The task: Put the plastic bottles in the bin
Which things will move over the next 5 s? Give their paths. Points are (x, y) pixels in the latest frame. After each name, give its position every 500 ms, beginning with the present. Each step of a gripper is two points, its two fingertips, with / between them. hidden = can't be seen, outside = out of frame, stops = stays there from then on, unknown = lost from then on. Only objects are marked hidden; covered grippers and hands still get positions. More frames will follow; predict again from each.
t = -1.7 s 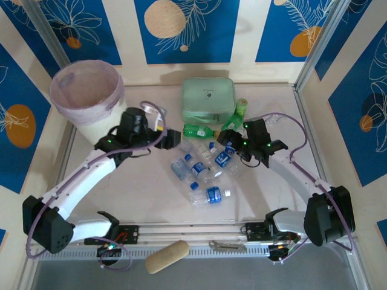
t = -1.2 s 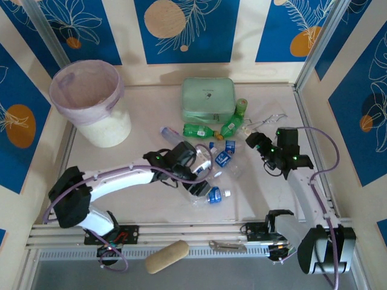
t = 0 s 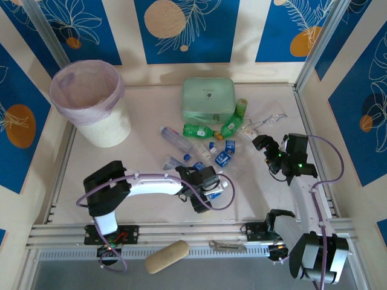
clear bottle with white cap and blue label: (209, 194) (209, 193) (204, 172) (183, 127) (132, 65) (83, 59) (79, 72) (83, 90) (84, 103) hidden (84, 103)
robot's left gripper: (199, 187)/(205, 206) (201, 190)/(205, 202) (202, 179)/(206, 191) (178, 124)/(188, 133) (127, 72)/(142, 77) (81, 67)/(96, 66) (73, 82)/(86, 78) (71, 87)/(94, 80) (90, 79)/(114, 73) (152, 116)/(170, 115) (174, 129)/(191, 128)
robot's right gripper: (255, 143)/(266, 159) (254, 142)/(265, 158) (242, 142)/(255, 157) (229, 135)/(244, 147) (224, 136)/(239, 147) (224, 136)/(239, 147) (225, 135)/(240, 146) (225, 136)/(241, 145) (239, 129)/(259, 135) (237, 125)/(257, 124) (236, 134)/(254, 130)

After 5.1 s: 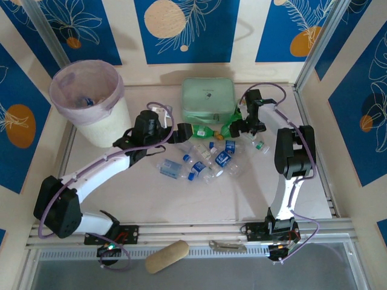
clear bottle with green and white label: (255, 140) (254, 142) (252, 144) (241, 142) (230, 141) (218, 137) (212, 133) (211, 132) (200, 124) (154, 81) (98, 52)
clear bottle with blue cap and dark blue label: (228, 147) (228, 147) (227, 147) (224, 147) (220, 147) stops
robot's left gripper: (175, 129)/(192, 128) (175, 130)/(192, 129) (175, 130)/(192, 129) (178, 132)/(195, 131) (196, 145)/(211, 149) (202, 148)/(217, 153) (211, 142)/(220, 145) (211, 141)/(217, 143) (198, 138)/(205, 140) (157, 93)/(165, 95) (97, 66)/(107, 65)
robot's right gripper: (236, 135)/(254, 131) (236, 139)/(254, 134) (238, 138)/(251, 134) (240, 134)/(251, 132) (223, 125)/(234, 125) (210, 121)/(220, 123) (206, 121)/(216, 124) (206, 118)/(221, 123) (229, 109)/(241, 118) (226, 117)/(238, 126) (225, 118)/(237, 128)

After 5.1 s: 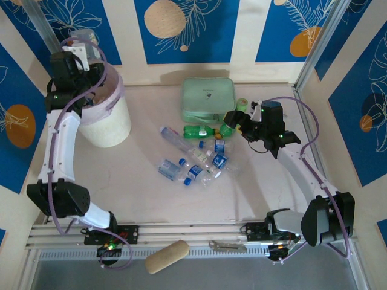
clear bottle with green and white label: (86, 49) (83, 65) hidden hidden (94, 103) stops
clear bottle with pale blue label and blue cap: (174, 172) (174, 172) (174, 172) (174, 172) (174, 172) (174, 172) (172, 172) (169, 172) (159, 147) (133, 116) (97, 89)
robot's left gripper: (90, 68)/(100, 67) (87, 82)/(96, 80) (80, 85)/(101, 79) (106, 100)/(126, 94) (140, 145)/(158, 139) (153, 173)/(173, 166) (159, 177)/(177, 167) (164, 171)/(173, 166) (157, 150)/(166, 148) (135, 95)/(145, 96) (77, 60)/(89, 58)
robot's right gripper: (225, 119)/(237, 128) (224, 123)/(237, 131) (223, 123)/(236, 132) (215, 128)/(229, 136) (213, 129)/(226, 136) (214, 128)/(228, 136) (219, 130)/(233, 138) stops

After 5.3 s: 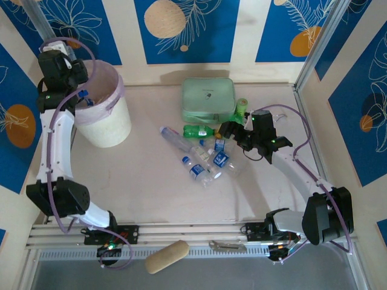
clear bottle with pale blue label and blue cap: (75, 72) (85, 90) hidden (86, 104) stops
green bottle with yellow cap: (230, 126) (230, 126) (230, 126) (230, 126) (230, 126) (230, 126) (231, 126) (229, 124) (223, 125) (214, 131) (210, 134)
robot's left gripper: (66, 68)/(77, 64) (69, 76)/(86, 70) (68, 77)/(91, 67) (137, 106)/(158, 104) (166, 134)/(184, 131) (170, 139)/(186, 136) (164, 137)/(180, 133) (164, 138)/(181, 134) (190, 141)/(202, 139) (206, 139)/(215, 140) (209, 139)/(218, 140)
robot's right gripper: (221, 130)/(235, 138) (222, 130)/(236, 139) (222, 131)/(236, 139) (224, 134)/(240, 141) (228, 131)/(243, 140) (229, 122)/(241, 132) (229, 121)/(239, 131) (232, 123)/(239, 130) (220, 116)/(228, 120) (208, 127)/(216, 130) (206, 128)/(214, 131)

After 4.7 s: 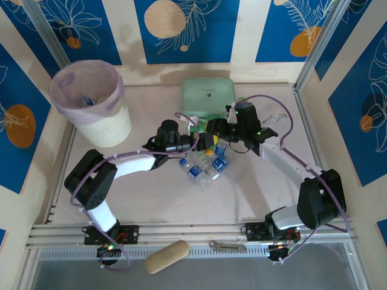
green bottle with yellow cap: (211, 134) (210, 134) (207, 135) (188, 110) (128, 81) (91, 73) (90, 82) (99, 91) (106, 98) stops
robot's left gripper: (208, 138)/(217, 139) (211, 139)/(217, 140) (208, 140)/(215, 141) (190, 123)/(199, 124) (123, 78)/(136, 78) (82, 81)/(94, 77) (78, 87)/(99, 78) (110, 95)/(130, 89) (153, 130)/(170, 126) (160, 132)/(176, 127) (160, 132)/(177, 127)
robot's right gripper: (207, 127)/(215, 130) (206, 128)/(214, 131) (208, 125)/(220, 131) (222, 124)/(233, 133) (221, 124)/(232, 132) (222, 125)/(233, 134) (222, 126)/(233, 135) (213, 133)/(228, 138) (216, 147)/(234, 144) (212, 147)/(228, 139) (213, 149)/(228, 141)

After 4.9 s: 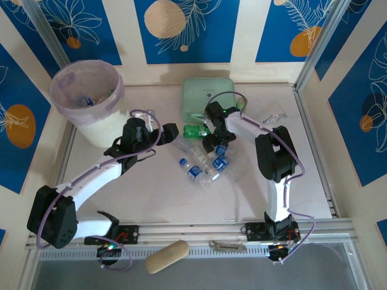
clear bottle with blue cap and dark blue label: (220, 149) (226, 147) (226, 147) (230, 147) (233, 136) (222, 130) (211, 129) (202, 127) (164, 93) (117, 72) (81, 67)
robot's left gripper: (160, 132)/(177, 127) (161, 132)/(177, 128) (161, 132)/(177, 128) (162, 131)/(178, 127) (170, 134)/(187, 131) (198, 143)/(213, 145) (207, 141)/(219, 143) (203, 140)/(212, 141) (170, 118)/(182, 120) (103, 75)/(119, 75) (78, 78)/(92, 76)
robot's right gripper: (211, 149)/(226, 141) (217, 146)/(232, 139) (217, 147)/(231, 140) (221, 147)/(232, 142) (229, 132)/(239, 131) (217, 122)/(226, 125) (204, 120)/(212, 124) (204, 118)/(215, 124) (216, 116)/(227, 123) (219, 122)/(230, 129) (220, 124)/(231, 131)

